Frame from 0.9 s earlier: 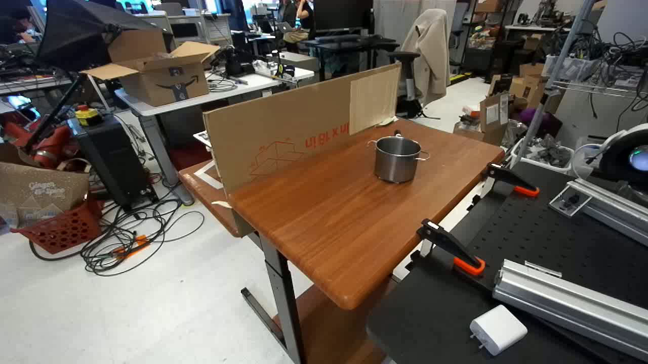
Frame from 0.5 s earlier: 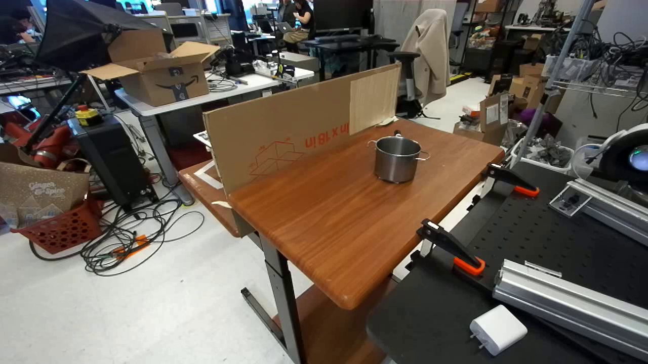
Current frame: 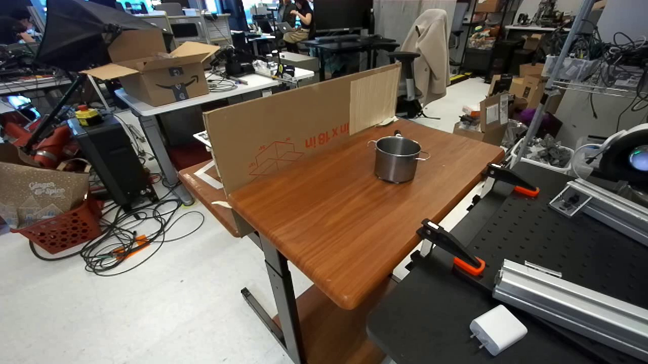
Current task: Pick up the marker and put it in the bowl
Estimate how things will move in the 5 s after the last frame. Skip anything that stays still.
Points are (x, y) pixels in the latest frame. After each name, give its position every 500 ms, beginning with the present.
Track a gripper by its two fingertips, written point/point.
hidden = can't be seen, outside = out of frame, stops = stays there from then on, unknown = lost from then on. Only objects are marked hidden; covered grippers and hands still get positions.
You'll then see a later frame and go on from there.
gripper: outside outside (476, 16)/(439, 14) (441, 42)/(403, 39) (434, 70)/(397, 70) (424, 94)/(389, 94) (422, 115)/(388, 116) (418, 127)/(386, 129) (410, 134)/(383, 135) (397, 135)/(387, 136) (398, 132)/(392, 132)

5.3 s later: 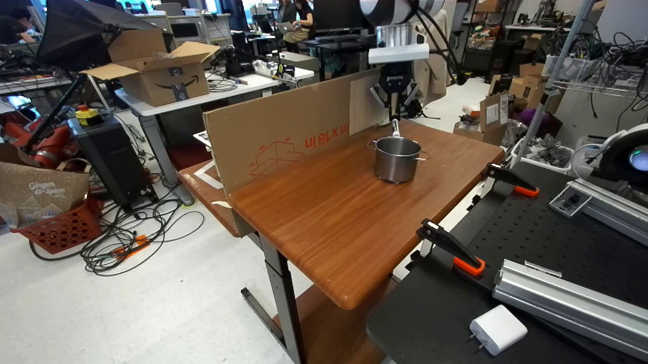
white marker with black cap: (396, 127) (397, 115) (399, 114) (401, 114) (400, 121) (398, 127) (397, 135) (397, 143) (397, 145) stops
gripper: (399, 120)/(392, 121) (399, 106)/(392, 106) (401, 103)/(394, 104) (405, 98)/(398, 99) (403, 102)/(395, 104) (397, 109)/(389, 110) (394, 116)/(386, 118) (394, 127)/(386, 129) (400, 121)/(376, 127) (406, 112)/(369, 122) (411, 110)/(374, 121)

